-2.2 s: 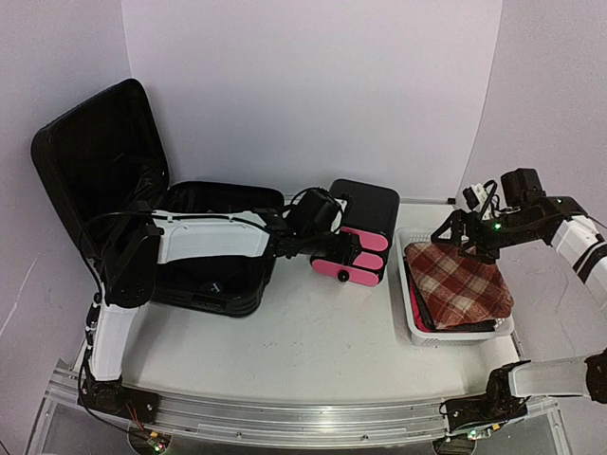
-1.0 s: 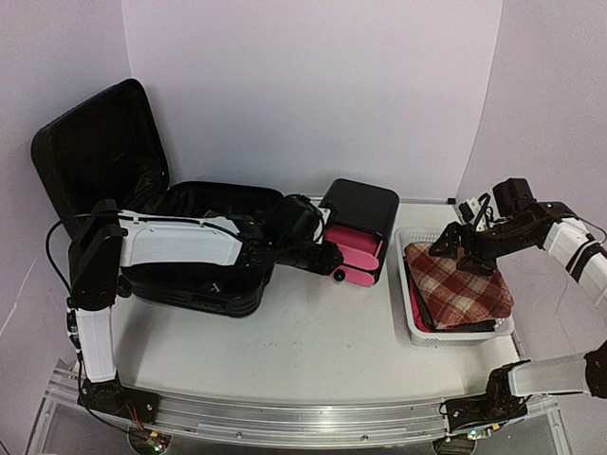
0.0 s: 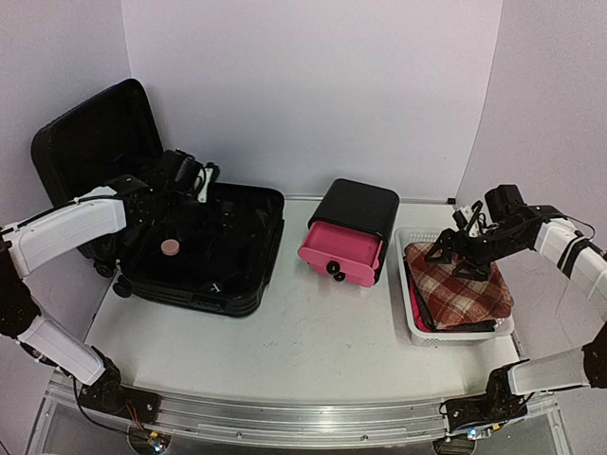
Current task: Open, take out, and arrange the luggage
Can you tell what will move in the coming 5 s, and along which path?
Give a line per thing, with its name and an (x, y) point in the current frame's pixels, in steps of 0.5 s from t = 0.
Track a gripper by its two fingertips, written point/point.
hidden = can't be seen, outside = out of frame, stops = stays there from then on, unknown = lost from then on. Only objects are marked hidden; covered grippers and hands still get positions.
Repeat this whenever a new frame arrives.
round pink compact: (170, 247) (170, 247) (170, 247) (170, 247) (178, 249) (183, 249) (184, 248) (179, 247) (175, 246) (175, 246) (181, 247)
robot's left gripper: (205, 221)/(239, 225) (161, 246)/(190, 250) (164, 242)/(191, 249) (161, 245)/(188, 254) (168, 249)/(189, 255) (169, 251)/(192, 256) (177, 246)/(193, 248) (170, 228)/(192, 230) (168, 243)/(193, 248) (165, 239)/(190, 244) (171, 247)/(188, 251)

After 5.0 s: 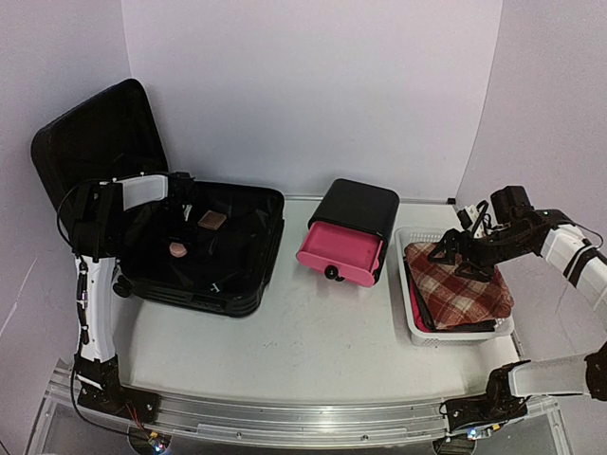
top pink drawer: (341, 251) (341, 251) (341, 251) (341, 251) (341, 251) (341, 251) (341, 251) (341, 251) (349, 241) (357, 229) (358, 227)
round pink compact: (177, 248) (241, 225) (304, 214) (343, 242) (345, 246) (341, 250) (340, 250) (340, 250) hidden hidden hidden
robot's left gripper: (171, 247)/(188, 250) (191, 212)/(210, 212) (303, 209)/(322, 214) (337, 233)/(356, 241) (334, 242)/(353, 250) (331, 235)/(357, 246) (310, 242)/(322, 247) (315, 277)/(318, 278) (325, 254)/(334, 255) (332, 240)/(343, 242) (311, 252)/(338, 262)

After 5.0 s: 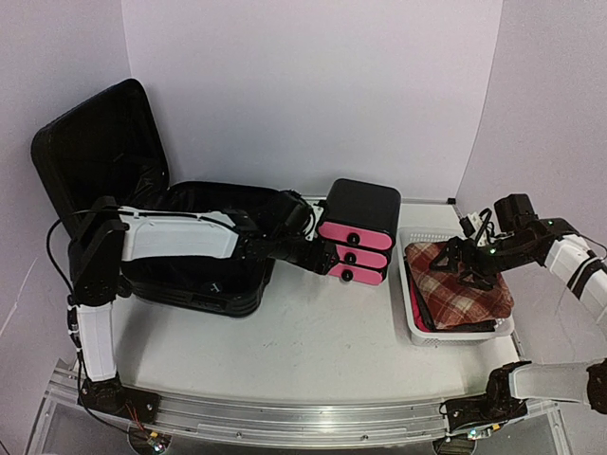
middle pink drawer: (357, 245) (357, 245) (357, 245) (357, 245) (356, 244) (356, 244) (356, 244) (356, 244) (353, 249) (347, 263) (344, 264)
robot's left gripper: (311, 252)/(338, 262) (325, 261)/(351, 269) (328, 257)/(352, 263) (334, 255)/(353, 260) (341, 256)/(352, 259) (328, 260)/(345, 265) (335, 252)/(358, 256) (341, 256)/(356, 258) (341, 258)/(351, 260) (332, 278)/(342, 280) (306, 272)/(338, 285)

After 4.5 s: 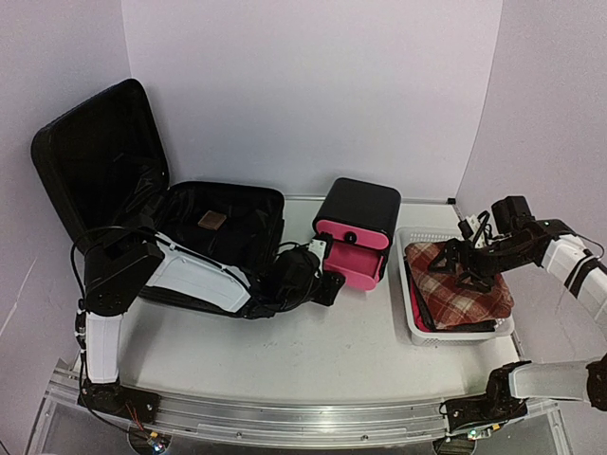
square brown compact: (212, 220) (212, 220) (212, 220) (212, 220) (212, 220) (212, 220) (212, 220) (213, 218) (238, 215) (283, 215) (327, 246)
robot's left gripper: (332, 278)/(342, 280) (304, 269)/(336, 283) (219, 210)/(254, 221) (194, 211)/(221, 218) (201, 217)/(226, 227) (201, 217)/(224, 230) (204, 220)/(226, 230) (207, 224)/(224, 230) (200, 193)/(219, 195) (277, 221)/(294, 223) (322, 256)/(342, 263)

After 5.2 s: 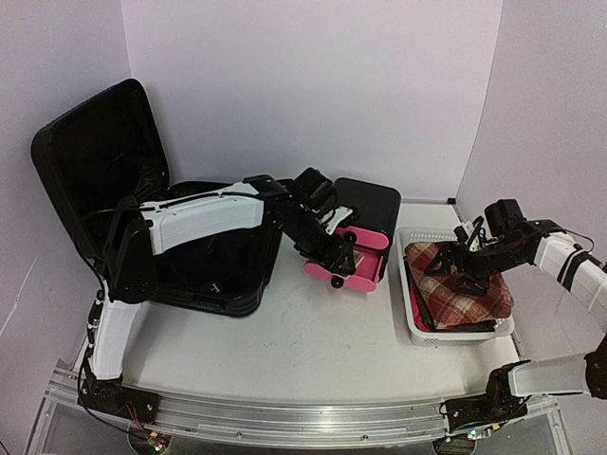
middle pink drawer: (344, 264) (344, 264) (344, 264) (344, 264) (345, 263) (347, 258) (353, 247) (357, 242) stops
robot's left gripper: (332, 261)/(352, 272) (332, 258)/(353, 269) (327, 256)/(350, 269) (322, 251)/(346, 264) (312, 282)/(321, 285) (318, 268)/(327, 271) (328, 255)/(338, 259) (321, 251)/(341, 259) (311, 265)/(336, 277) (324, 270)/(348, 284) (330, 265)/(352, 278)

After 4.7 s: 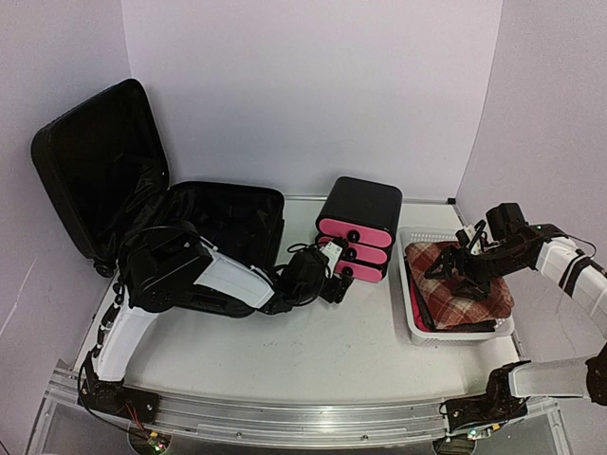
bottom pink drawer: (354, 258) (354, 257) (355, 256) (355, 256) (355, 256) (355, 255) (353, 257) (346, 267) (340, 276) stops
robot's left gripper: (328, 266)/(351, 280) (332, 265)/(351, 276) (337, 268)/(348, 273) (326, 268)/(348, 274) (331, 263)/(353, 267) (337, 266)/(354, 268) (341, 268)/(351, 269) (328, 289)/(338, 292) (314, 289)/(339, 297) (262, 237)/(293, 253) (186, 241)/(217, 239)
robot's right gripper: (427, 275)/(452, 291) (427, 275)/(452, 291) (427, 274)/(452, 291) (427, 274)/(452, 291) (427, 275)/(452, 292) (427, 275)/(452, 292) (427, 276)/(452, 292) (427, 276)/(452, 292) (427, 276)/(453, 292) (432, 271)/(460, 281) (433, 249)/(463, 254)

